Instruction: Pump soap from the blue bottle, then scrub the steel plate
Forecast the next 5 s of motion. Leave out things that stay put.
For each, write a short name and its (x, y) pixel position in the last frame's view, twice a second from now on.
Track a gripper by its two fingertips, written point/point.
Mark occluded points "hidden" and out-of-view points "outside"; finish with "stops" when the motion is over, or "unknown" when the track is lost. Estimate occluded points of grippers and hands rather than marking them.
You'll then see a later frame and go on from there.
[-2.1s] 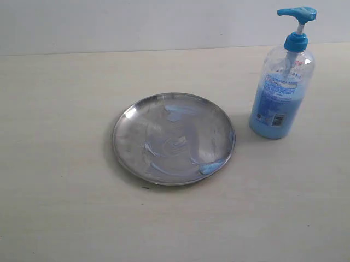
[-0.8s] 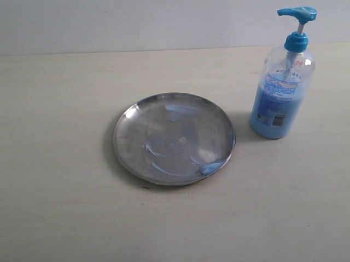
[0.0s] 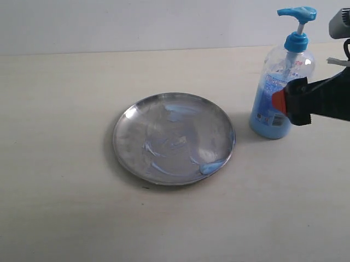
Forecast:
robot's right gripper: (274, 99)/(335, 91) (264, 106)/(321, 101) (262, 120)/(318, 112) (273, 107)/(331, 104) (263, 102)/(320, 98) (253, 99)/(307, 93) (236, 103)/(285, 83) (313, 97)/outside (284, 140)/(336, 119) (264, 131)/(315, 120) (269, 124)/(318, 120)

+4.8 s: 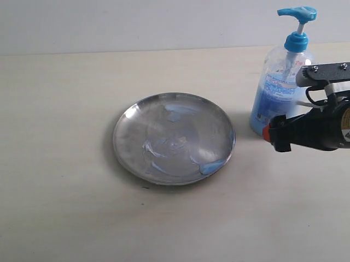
blue soap pump bottle: (283, 85) (283, 85) (283, 85) (281, 83) (278, 84) (271, 82) (259, 87) (252, 89) (249, 88) stops
robot's right gripper: (264, 134)/(313, 130) (267, 110)/(315, 106) (269, 98)/(317, 90) (254, 96)/(298, 90) (249, 92)/(287, 85) (246, 94)/(284, 80) (232, 103)/(268, 84) (228, 104)/(262, 84) (225, 104)/(259, 83) stops

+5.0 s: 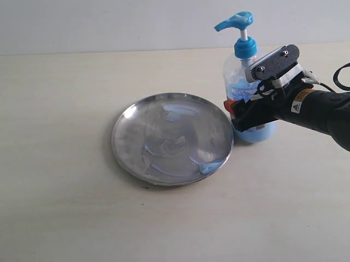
robot's left gripper: outside outside outside outside outside outside (40, 23)/(40, 23) outside outside outside outside

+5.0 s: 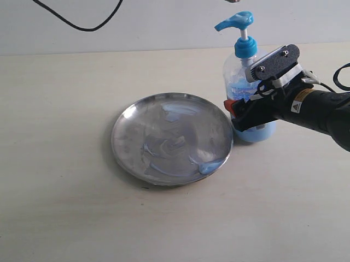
robot's left gripper: outside outside outside (253, 3)/(253, 3) (253, 6)/(254, 6) (254, 7)/(254, 7) (256, 11)/(256, 11) (256, 17)/(256, 17) (250, 21)/(250, 21) (250, 25)/(251, 25) (251, 27)/(251, 27)

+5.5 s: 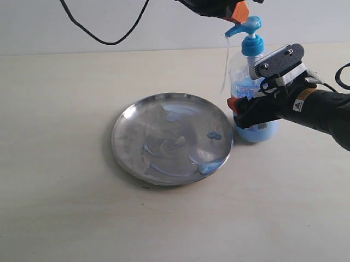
blue soap pump bottle: (253, 88) (252, 88) (251, 87) (253, 86) (258, 85) (272, 85) (278, 86) (275, 86) stops
robot's left gripper: (250, 31)/(251, 31) (251, 30)/(251, 30) (244, 3)/(245, 3) outside outside outside stops
robot's right gripper: (228, 102)/(263, 83) (228, 102)/(263, 83) (227, 102)/(261, 82) (227, 102)/(261, 82) (231, 97)/(268, 82) (247, 82)/(287, 75) (250, 92)/(289, 87) (246, 94)/(285, 85) (246, 94)/(285, 85) (243, 80)/(289, 69) (246, 77)/(293, 67)

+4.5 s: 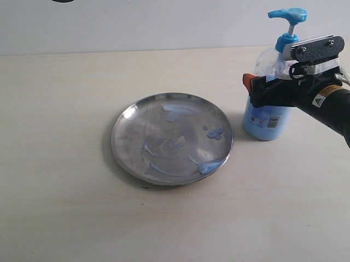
robot's left gripper: outside outside outside outside outside (201, 8)/(201, 8) (206, 49)/(206, 50) (223, 111)/(223, 111) (225, 120)/(225, 120) (227, 130)/(227, 130) (226, 127)/(226, 127)
robot's right gripper: (243, 80)/(289, 69) (246, 77)/(293, 67) (249, 72)/(297, 62) (270, 74)/(324, 65) (306, 92)/outside outside outside outside outside stops

